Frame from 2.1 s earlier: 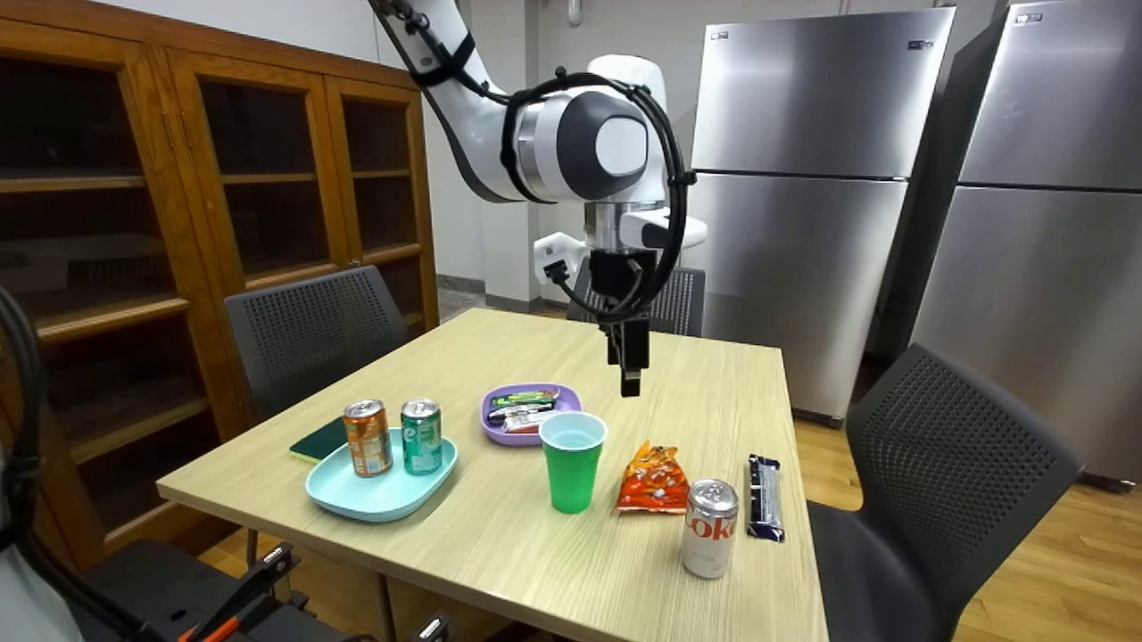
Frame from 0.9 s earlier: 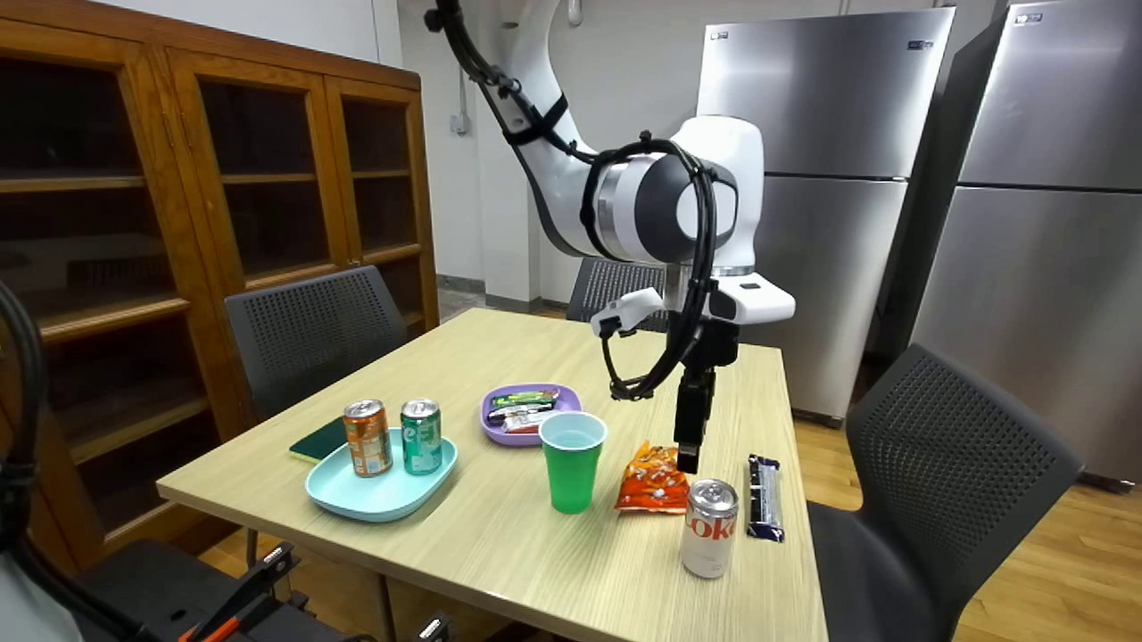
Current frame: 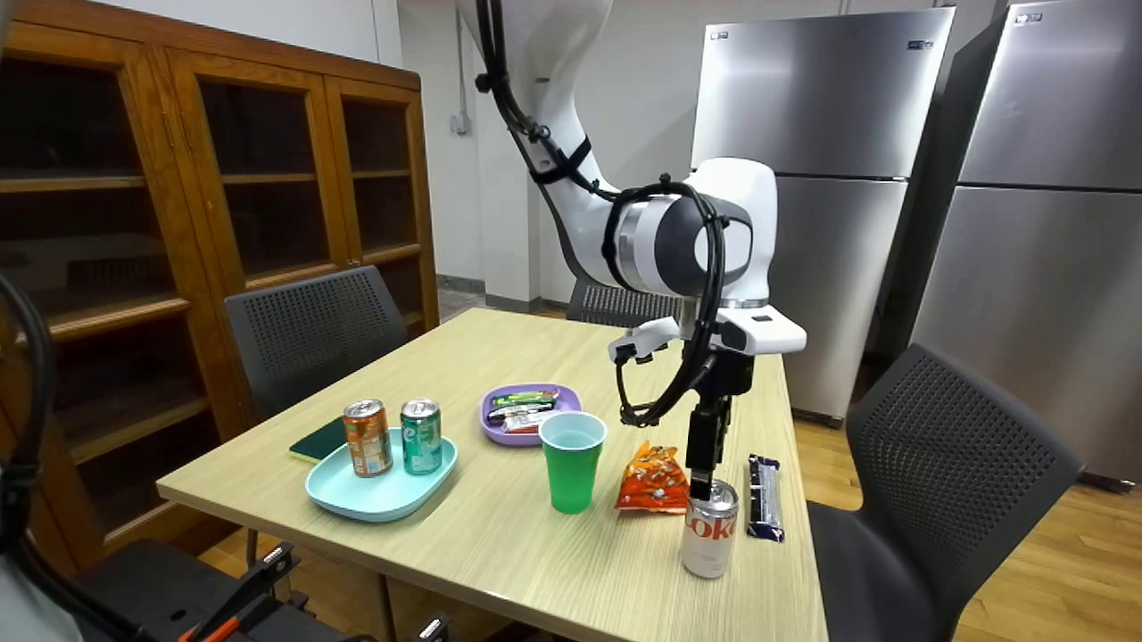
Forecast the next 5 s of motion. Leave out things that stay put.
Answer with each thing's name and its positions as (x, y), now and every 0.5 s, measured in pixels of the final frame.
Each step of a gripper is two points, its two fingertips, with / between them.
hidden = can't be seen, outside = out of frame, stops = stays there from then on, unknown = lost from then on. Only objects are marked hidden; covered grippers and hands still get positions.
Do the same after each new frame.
silver Diet Coke can: (708, 528) (708, 528) (711, 511) (714, 494) (717, 476) (670, 423) (622, 369) (571, 333) (509, 346) (442, 363) (413, 374)
gripper: (703, 499)/(711, 464) (706, 523)/(715, 488) (708, 535)/(717, 502) (712, 530)/(718, 506) (719, 479)/(724, 455) (712, 398)/(713, 375) (651, 347)/(642, 326) (588, 333)/(568, 314) (528, 344)/(501, 327) (463, 357)/(432, 342) (436, 366)/(404, 353)

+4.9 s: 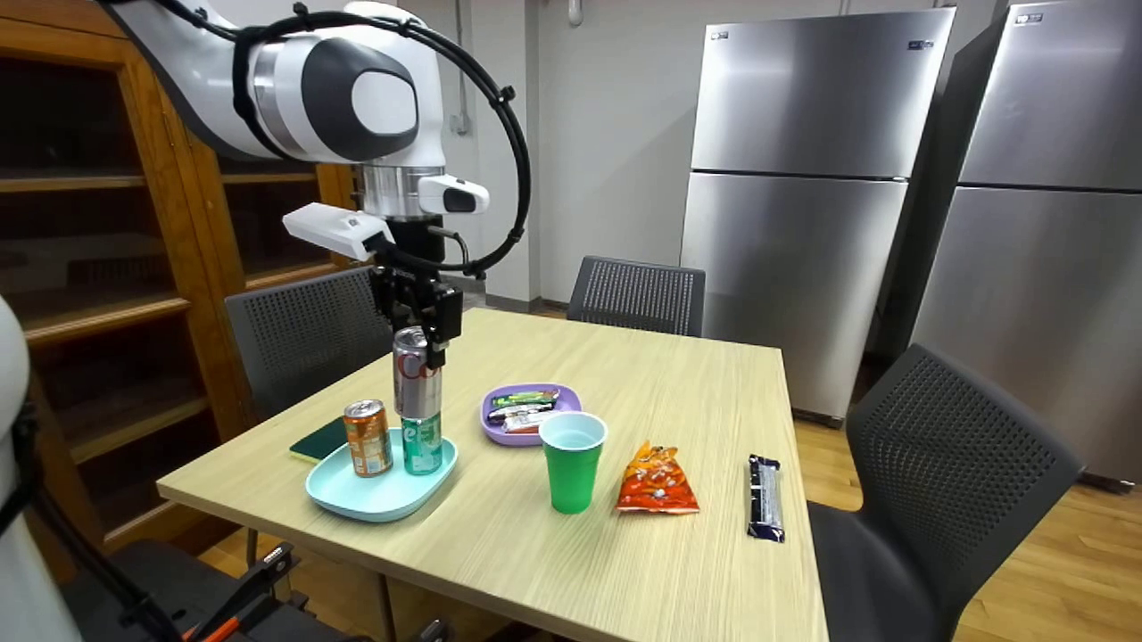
silver Diet Coke can: (416, 373) (396, 384) (388, 405) (382, 426) (377, 445) (378, 451) (380, 457) (377, 463) stops
gripper: (438, 365)/(406, 352) (419, 374)/(385, 364) (396, 391)/(361, 381) (398, 410)/(362, 401) (399, 435)/(361, 429) (400, 448)/(360, 443) (402, 446)/(363, 441) (399, 449)/(360, 444) (409, 440)/(352, 432) (414, 415)/(357, 404) (462, 384)/(414, 366)

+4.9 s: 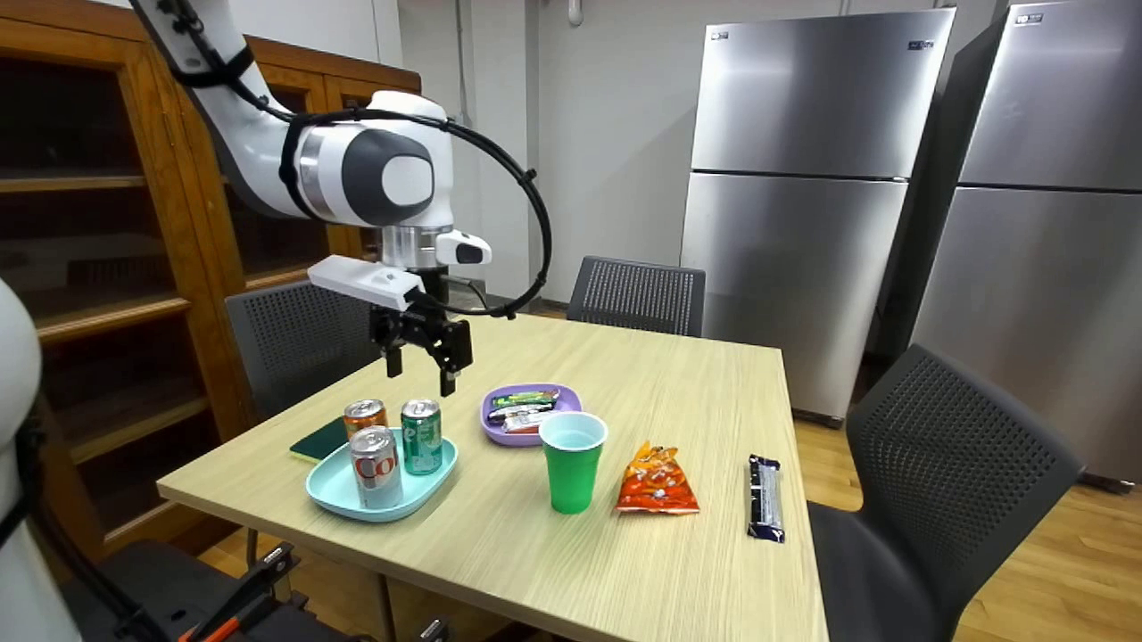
gripper: (447, 392)/(395, 376) (511, 368)/(467, 347) (583, 358)/(537, 334) (652, 372)/(600, 349) (660, 377)/(608, 355) (678, 383)/(625, 359) (741, 402)/(682, 378) (793, 440)/(729, 414) (813, 472)/(747, 444) stops

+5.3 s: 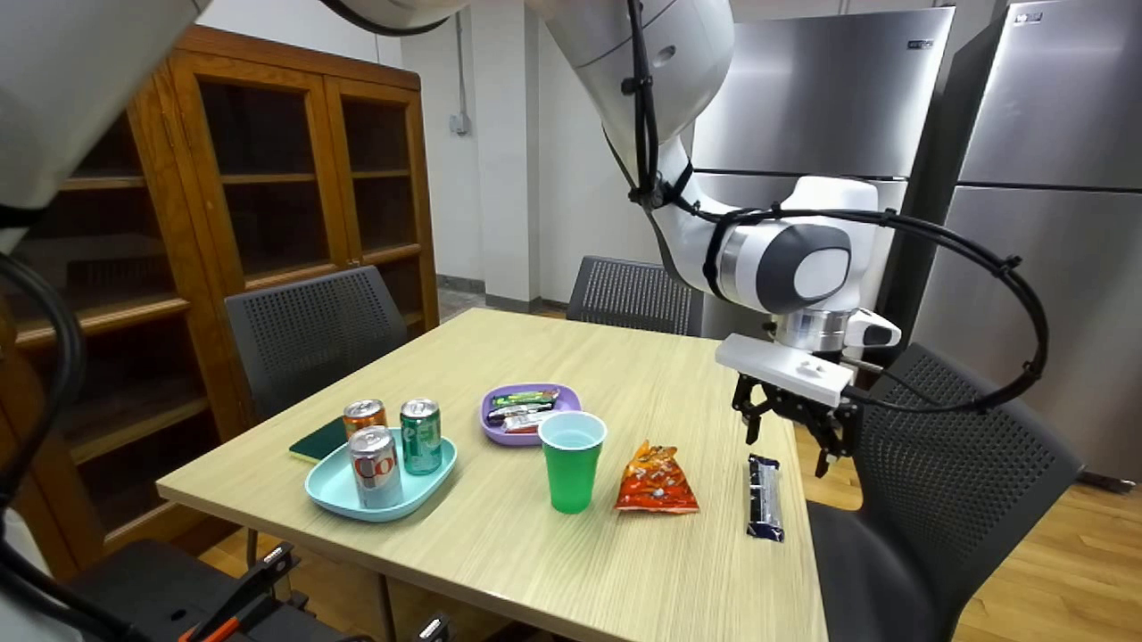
dark blue and silver snack bar: (764, 498) (764, 498) (764, 498) (764, 498) (764, 498) (764, 498) (770, 494) (760, 462) (722, 418) (662, 394) (618, 388)
gripper: (820, 476)/(754, 447) (804, 489)/(740, 462) (803, 505)/(737, 482) (808, 509)/(741, 492) (805, 515)/(739, 501) (785, 511)/(747, 503) (778, 508)/(762, 505) (780, 472)/(764, 469) (729, 428)/(714, 426) (670, 402)/(657, 400) (616, 394)/(604, 393)

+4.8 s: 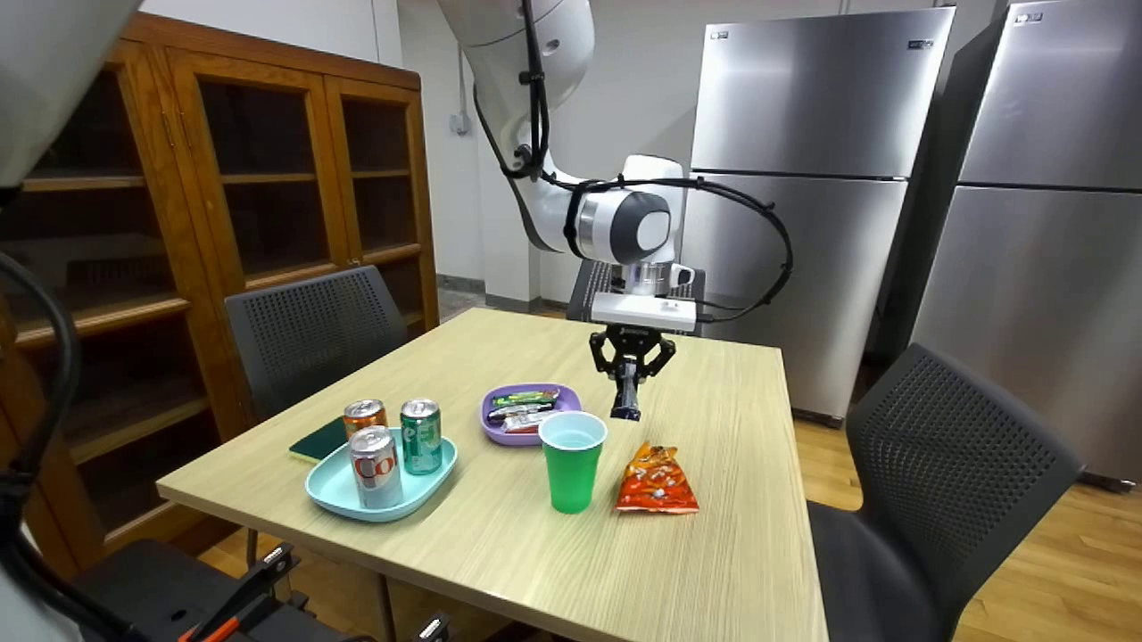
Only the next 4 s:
dark blue and silver snack bar: (626, 387) (605, 389) (583, 391) (564, 393) (556, 396) stops
gripper: (635, 397)/(622, 395) (597, 393)/(585, 392) (577, 400)/(565, 400) (567, 402)/(555, 402) (560, 403)/(549, 403) (573, 398)/(541, 401) (603, 374)/(556, 378) (618, 374)/(566, 378) (620, 382)/(562, 382)

